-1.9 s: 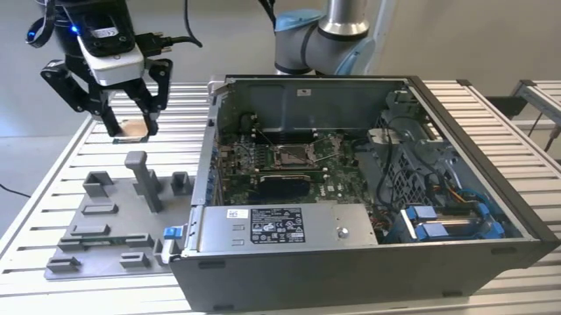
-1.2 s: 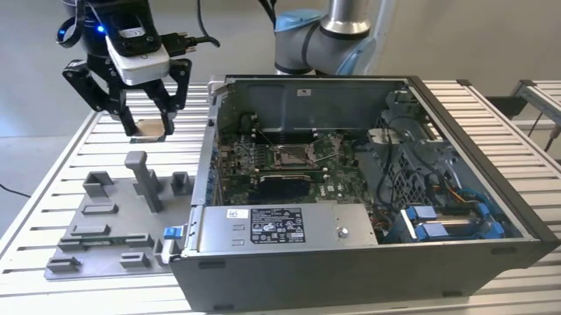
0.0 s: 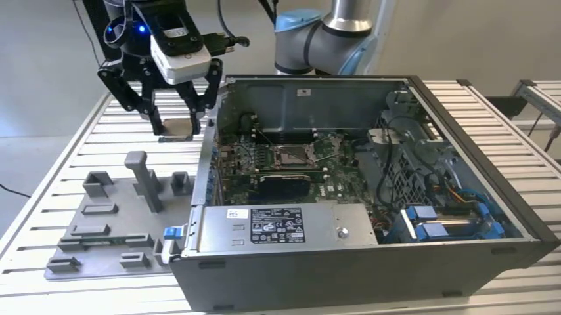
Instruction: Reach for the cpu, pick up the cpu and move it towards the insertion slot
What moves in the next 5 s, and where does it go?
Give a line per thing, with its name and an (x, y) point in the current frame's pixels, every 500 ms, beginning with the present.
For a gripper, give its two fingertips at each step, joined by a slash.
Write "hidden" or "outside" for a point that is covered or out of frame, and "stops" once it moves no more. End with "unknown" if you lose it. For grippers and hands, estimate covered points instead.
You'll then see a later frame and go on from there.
square CPU chip: (177, 129) (187, 129) (196, 128) (203, 128) (214, 128) (225, 128) (239, 127) (250, 127) (261, 127) (272, 126) (282, 126)
gripper: (181, 132)/(181, 132) (191, 132)/(191, 132) (199, 132)/(199, 132) (207, 132)/(207, 132) (217, 132)/(217, 132) (228, 132)/(228, 132) (240, 132)/(240, 132) (250, 132)/(250, 132) (260, 132)/(260, 132) (270, 132)/(270, 132) (281, 132)/(281, 132)

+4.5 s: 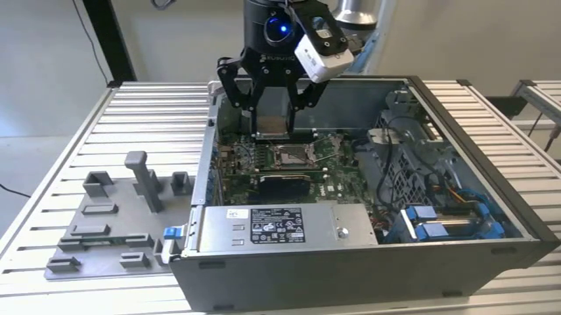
square CPU chip: (272, 126) (282, 126) (293, 126) (303, 125) (308, 125) (311, 125) (312, 125) (310, 120) (309, 115) (308, 110) (307, 106)
gripper: (270, 132)/(270, 132) (281, 132)/(281, 132) (294, 132)/(294, 132) (302, 132)/(302, 132) (306, 132)/(306, 132) (311, 131)/(311, 131) (311, 131)/(311, 131) (310, 127)/(310, 127) (308, 121)/(308, 121) (307, 116)/(307, 116) (305, 111)/(305, 111)

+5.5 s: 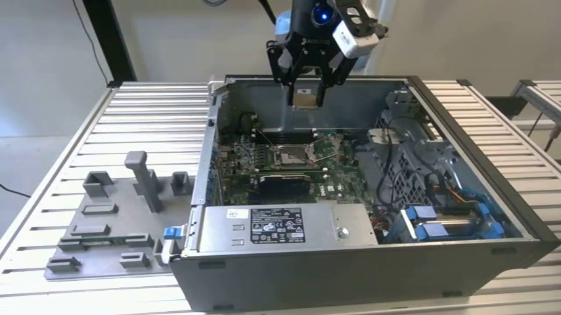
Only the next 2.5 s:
square CPU chip: (305, 101) (303, 97) (302, 94) stops
gripper: (304, 106)/(304, 106) (302, 100)/(302, 100) (301, 97)/(301, 97) stops

